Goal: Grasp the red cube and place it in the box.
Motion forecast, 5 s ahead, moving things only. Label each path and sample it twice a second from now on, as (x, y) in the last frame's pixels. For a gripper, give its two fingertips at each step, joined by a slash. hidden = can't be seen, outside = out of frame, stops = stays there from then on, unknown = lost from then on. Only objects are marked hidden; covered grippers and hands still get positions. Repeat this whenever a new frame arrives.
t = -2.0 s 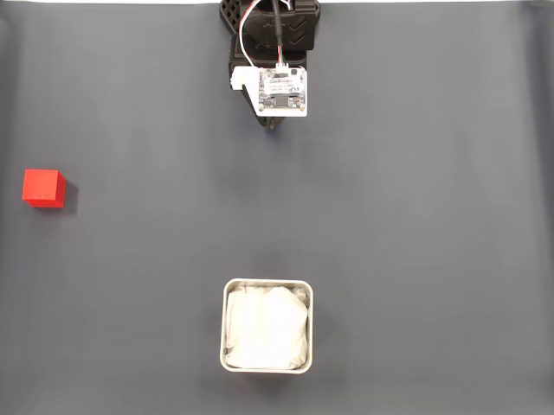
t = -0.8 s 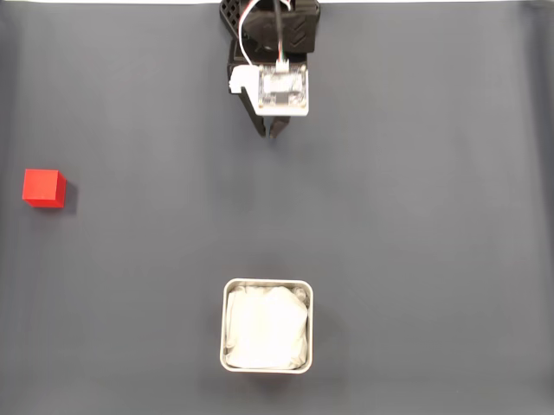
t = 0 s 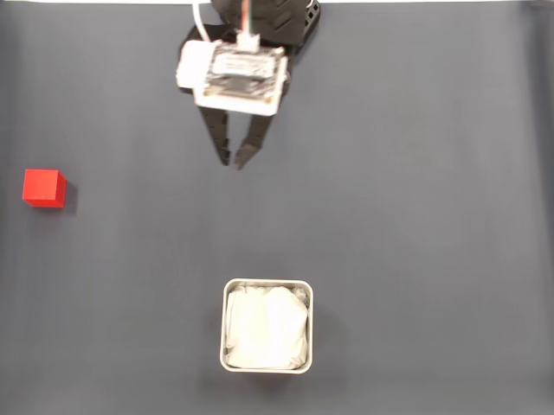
black robot gripper: (226, 164)/(238, 169) (152, 163)/(163, 170) (98, 158)/(106, 167) (72, 152)/(86, 172) (46, 146)/(67, 178) (33, 142)/(62, 185) (33, 146)/(72, 192) (37, 153)/(79, 204) (39, 160)/(85, 212) (41, 165)/(88, 217) (43, 169)/(91, 221)

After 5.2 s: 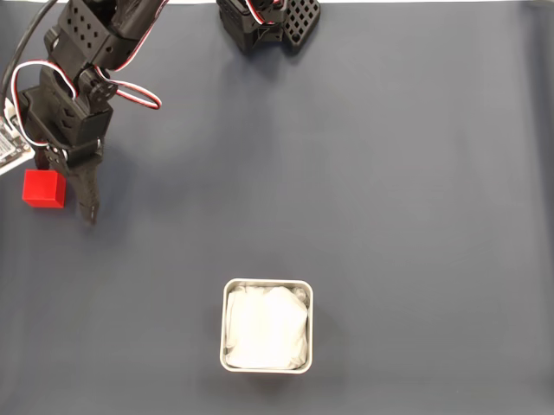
red cube: (44, 188) (45, 197) (46, 204) (45, 208) (46, 213) (48, 218) (46, 219) (42, 220) (41, 220) (45, 227) (57, 239)
black robot gripper: (43, 171)/(92, 223) (43, 179)/(93, 233) (41, 186)/(91, 240) (36, 190)/(86, 247) (38, 196)/(89, 252) (42, 200)/(88, 254) (39, 201)/(73, 244) (34, 204)/(60, 236) (33, 204)/(56, 237) (36, 212)/(62, 246) (45, 226)/(76, 259)

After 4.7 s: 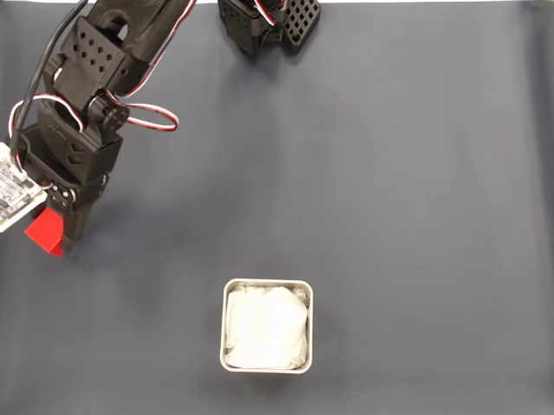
red cube: (48, 232) (62, 245) (105, 266) (158, 287) (211, 301) (250, 306) (261, 309) (265, 313) (265, 316) (267, 316) (273, 318)
black robot gripper: (38, 217)/(66, 252) (49, 232)/(83, 265) (88, 256)/(129, 282) (137, 282)/(183, 299) (188, 300)/(236, 312) (226, 309)/(275, 316) (238, 313)/(286, 319) (241, 316)/(289, 322) (241, 320)/(289, 326) (245, 320)/(293, 326) (245, 321)/(324, 316)

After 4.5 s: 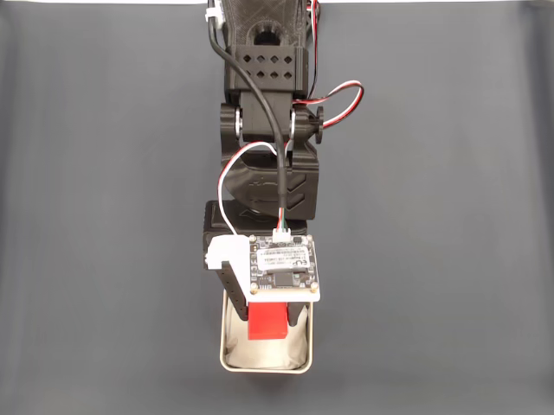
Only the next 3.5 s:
red cube: (267, 316) (273, 318) (278, 319) stops
black robot gripper: (245, 320)/(293, 326) (245, 321)/(324, 316) (245, 321)/(355, 306) (245, 324)/(369, 303) (245, 325)/(360, 308) (248, 298)/(285, 297) (259, 193)/(271, 194) (264, 135)/(272, 137)

